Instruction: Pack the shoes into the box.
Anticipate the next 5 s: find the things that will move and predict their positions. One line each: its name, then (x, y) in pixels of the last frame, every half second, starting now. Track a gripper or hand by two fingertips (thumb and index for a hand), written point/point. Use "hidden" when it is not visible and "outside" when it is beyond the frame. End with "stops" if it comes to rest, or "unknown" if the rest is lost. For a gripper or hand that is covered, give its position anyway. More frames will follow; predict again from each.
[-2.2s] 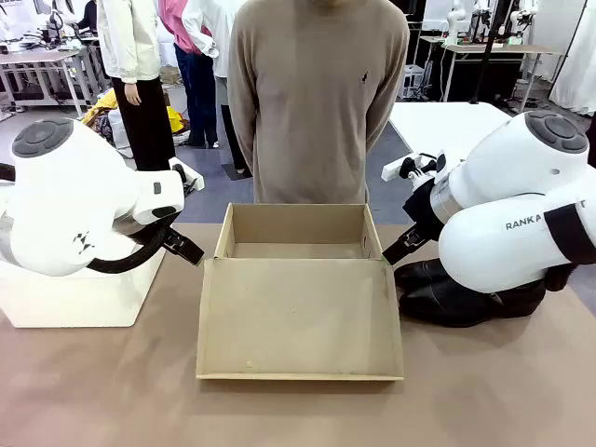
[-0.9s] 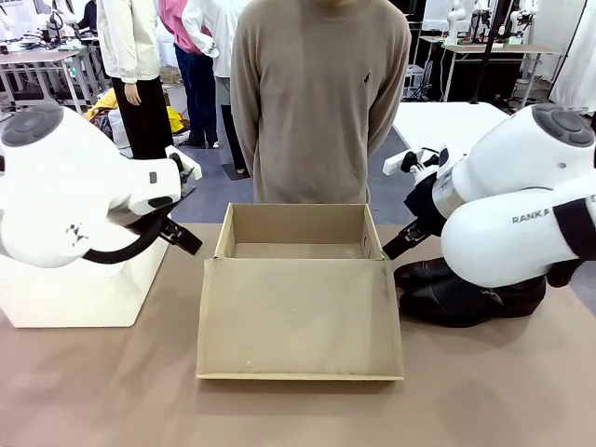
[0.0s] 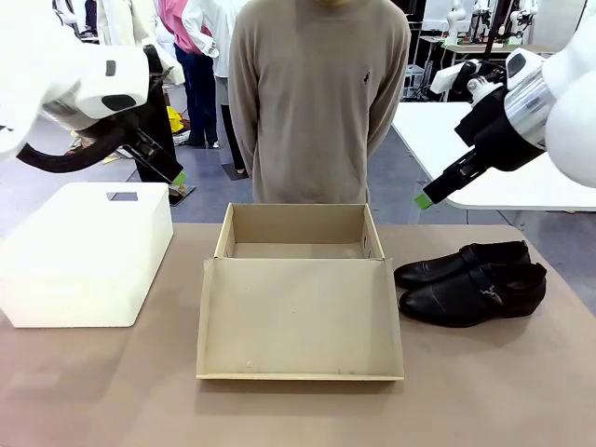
white tissue paper: (74, 237) (74, 237) (74, 237) (74, 237) (74, 237) (74, 237) (74, 237) (74, 237) (73, 226) (97, 184) (160, 121)
hand on the left: outside outside outside outside outside (233, 222)/(228, 229) (223, 219)/(215, 223) (110, 191)/(103, 184) (72, 189)/(64, 182) (91, 121)/(87, 122) (151, 47)/(158, 58)
hand on the right: outside outside outside outside outside outside outside outside (372, 215)/(375, 225) (331, 193)/(333, 207) (223, 127)/(213, 157)
robot's left gripper: (172, 183)/(137, 158) (167, 163)/(141, 139) (146, 155)/(128, 129) stops
robot's right gripper: (453, 180)/(422, 201) (450, 163)/(433, 190) (446, 153)/(441, 184) (445, 153)/(442, 184) (447, 153)/(443, 183) (456, 152)/(455, 183) (484, 148)/(486, 180) (501, 145)/(502, 176) (503, 147)/(504, 178) (504, 145)/(505, 176) (504, 151)/(508, 182)

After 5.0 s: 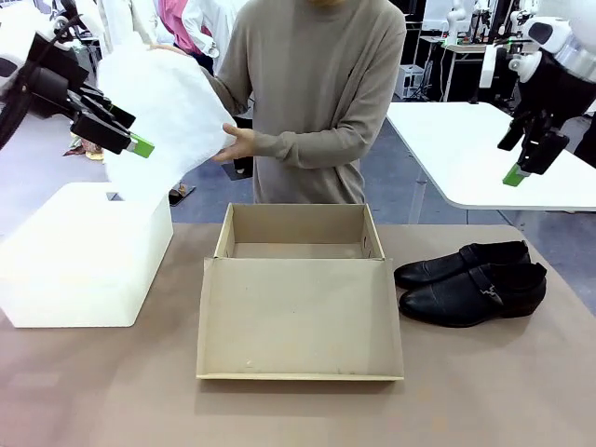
white tissue paper: (160, 121) (225, 198) (280, 268) (293, 267) (300, 249) (297, 219) (310, 218) (305, 247) (302, 261) (301, 268) (300, 275)
hand on the left: (151, 47)/(158, 58) (188, 128)/(185, 137) (219, 195)/(208, 209) (243, 204)/(234, 225) (262, 192)/(263, 211) (258, 127)/(269, 142) (286, 148)/(285, 170) (321, 245)/(307, 285) (322, 265)/(307, 306) (311, 251)/(294, 287) (297, 233)/(277, 263)
hand on the right: (223, 127)/(213, 157) (293, 165)/(295, 183) (348, 191)/(359, 198) (351, 175)/(356, 187) (356, 168)/(354, 182) (359, 181)/(351, 187) (356, 173)/(347, 179) (356, 182)/(349, 189) (312, 207)/(313, 216) (303, 209)/(308, 224) (306, 204)/(313, 225)
robot's right gripper: (504, 151)/(508, 182) (506, 161)/(516, 192) (502, 176)/(512, 204) (501, 178)/(510, 205) (501, 179)/(511, 206) (498, 200)/(508, 226) (492, 215)/(505, 241) (488, 220)/(499, 245) (487, 227)/(498, 251) (484, 236)/(495, 259) (483, 240)/(493, 262)

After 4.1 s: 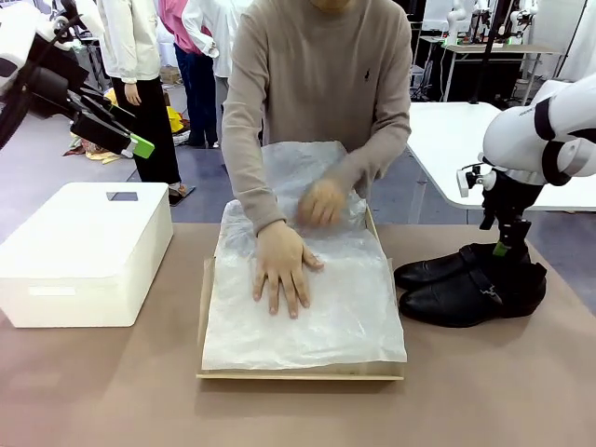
black leather shoe: (465, 265) (465, 265) (465, 265) (465, 265) (464, 264) (464, 262) (469, 256) (476, 249) (482, 241) (490, 236) (488, 238)
white tissue paper: (302, 263) (301, 269) (300, 276) (299, 283) stops
hand on the left: (322, 266)/(307, 306) (308, 248)/(291, 282) (294, 229)/(274, 258) (280, 210)/(257, 234) (285, 210)/(272, 232) (290, 209)/(287, 230) (284, 196)/(282, 214) (274, 180)/(272, 194) (264, 164)/(263, 173) (260, 198)/(253, 210) (266, 205)/(261, 217)
hand on the right: (301, 212)/(304, 223) (304, 208)/(309, 224) (307, 203)/(314, 226) (310, 198)/(319, 227) (305, 195)/(314, 224) (299, 192)/(310, 221) (316, 190)/(327, 214) (338, 188)/(349, 205) (359, 186)/(371, 196) (381, 223)/(387, 230) (372, 212)/(372, 223)
robot's right gripper: (486, 229)/(498, 253) (483, 237)/(493, 260) (483, 242)/(493, 263) (485, 252)/(490, 261) (488, 257)/(488, 258) (487, 256)/(488, 257) (489, 252)/(490, 253) (496, 242)/(496, 243) (509, 232)/(510, 233) (516, 227)/(516, 228) (515, 230)/(515, 231)

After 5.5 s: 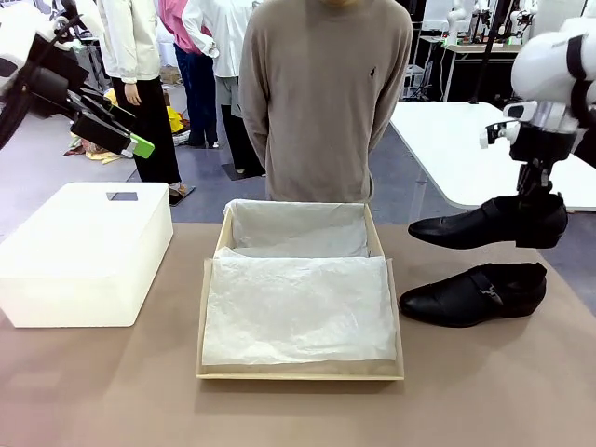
black leather shoe: (492, 223) (468, 188) (408, 189) (357, 190) (339, 194) (328, 200) (317, 207) (308, 220) (306, 233) (301, 239) (301, 246)
robot's right gripper: (519, 215)/(520, 216) (497, 181)/(497, 182) (435, 175)/(435, 176) (386, 184)/(386, 185) (378, 187)/(378, 187) (377, 188)/(377, 188) (353, 200)/(353, 201) (342, 212)/(342, 213) (339, 225)/(339, 226) (333, 230)/(333, 231) (330, 232)/(329, 236)

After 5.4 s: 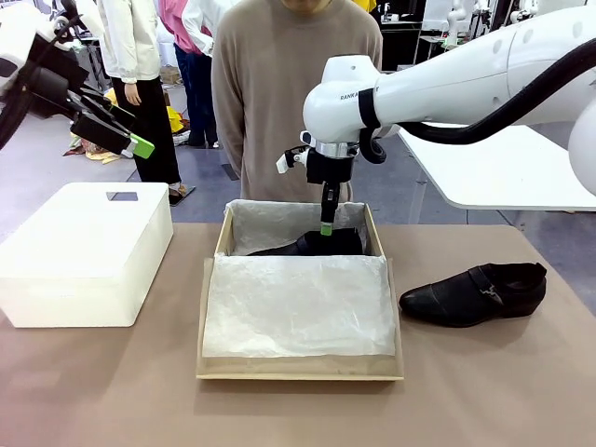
black leather shoe: (302, 250) (302, 250) (302, 250) (302, 250) (302, 250) (303, 250) (301, 243) (298, 237) stops
hand on the left: outside outside outside outside outside outside outside (265, 167)/(258, 178) (252, 188)/(238, 203) (241, 204)/(221, 224) (239, 186)/(226, 209)
hand on the right: outside outside outside (359, 207)/(367, 215) (324, 169)/(335, 177) (327, 228)/(330, 239) (325, 240)/(328, 255) (318, 237)/(321, 253) (311, 235)/(308, 251) (308, 232)/(299, 248) (324, 212)/(315, 227)
robot's right gripper: (331, 222)/(328, 233) (334, 213)/(330, 231) (342, 203)/(338, 219) (378, 187)/(381, 205) (428, 190)/(433, 212) (450, 204)/(454, 226) (450, 205)/(454, 227) (450, 205)/(454, 227) (475, 201)/(483, 224) (510, 212)/(519, 237) (512, 227)/(521, 253)

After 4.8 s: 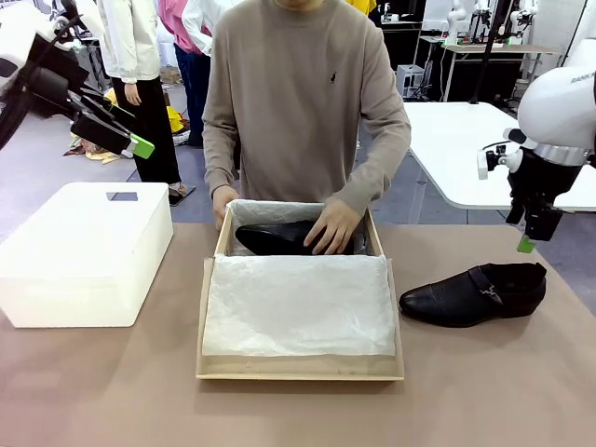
white tissue paper: (299, 279) (299, 262) (299, 272) (300, 287) stops
hand on the left: (237, 205)/(221, 229) (244, 157)/(235, 178) (268, 177)/(261, 196) (289, 212)/(281, 229) (277, 236)/(267, 254) (271, 173)/(267, 188) (266, 203)/(260, 215) (258, 207)/(252, 219) outside outside outside
hand on the right: (314, 228)/(304, 245) (339, 188)/(331, 199) (327, 199)/(327, 210) (311, 222)/(320, 235) (312, 243)/(331, 257) (351, 185)/(356, 202) (381, 222)/(387, 231) (374, 222)/(379, 230) stops
robot's right gripper: (513, 222)/(522, 248) (512, 227)/(521, 253) (512, 228)/(521, 253) (510, 244)/(519, 269) (509, 248)/(520, 274) (507, 251)/(517, 275) (503, 254)/(513, 278) (499, 264)/(510, 288) (498, 272)/(507, 292) (500, 288)/(503, 295) (506, 292)/(506, 293)

